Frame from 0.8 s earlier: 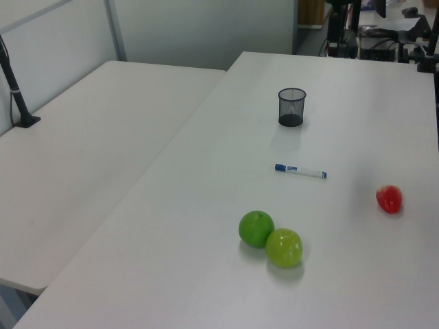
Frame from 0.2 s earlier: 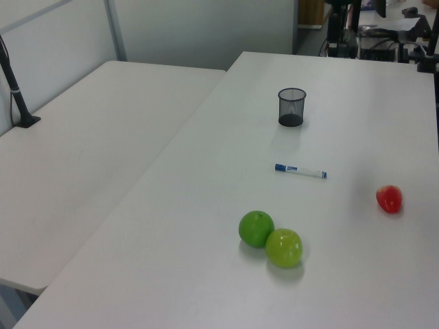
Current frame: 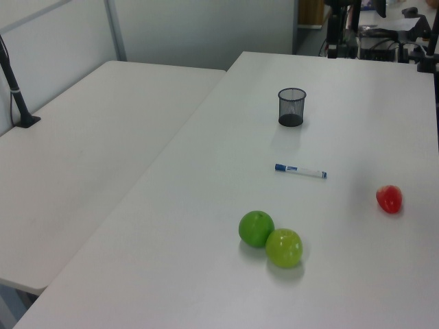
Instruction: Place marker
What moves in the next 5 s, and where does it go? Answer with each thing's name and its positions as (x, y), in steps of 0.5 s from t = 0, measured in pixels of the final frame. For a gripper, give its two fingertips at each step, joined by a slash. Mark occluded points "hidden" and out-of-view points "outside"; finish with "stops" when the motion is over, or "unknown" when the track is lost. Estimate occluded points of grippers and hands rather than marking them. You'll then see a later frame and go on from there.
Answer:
blue and white marker: (300, 171) (300, 171) (300, 171) (300, 171) (300, 171) (301, 171) (301, 170) (301, 165) (306, 135) (313, 97) (318, 85)
gripper: (337, 45)/(331, 58) (314, 75)/(305, 89) (307, 105)/(299, 120) (304, 131)/(296, 147) (295, 148)/(288, 166) (292, 157)/(286, 173) (289, 166)/(287, 171) (288, 167)/(287, 170) (292, 134)/(290, 138) (301, 91)/(299, 94) (305, 84)/(303, 87)

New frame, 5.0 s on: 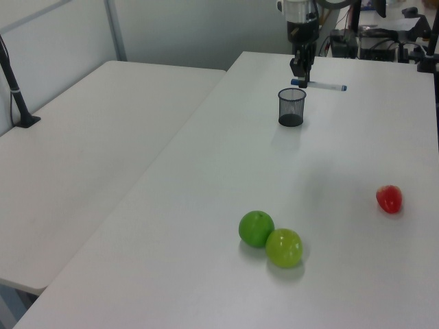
blue and white marker: (318, 85) (311, 70) (299, 61) (290, 63) (285, 72) (285, 84) (290, 100) stops
gripper: (305, 84)/(303, 87) (301, 66)/(299, 69) (288, 53)/(285, 55) (282, 57)/(280, 59) (278, 64)/(276, 65) (278, 76)/(275, 78) (281, 81)/(274, 86) (286, 77)/(271, 87) (281, 70)/(267, 80) (283, 70)/(271, 83) (314, 62)/(305, 77)

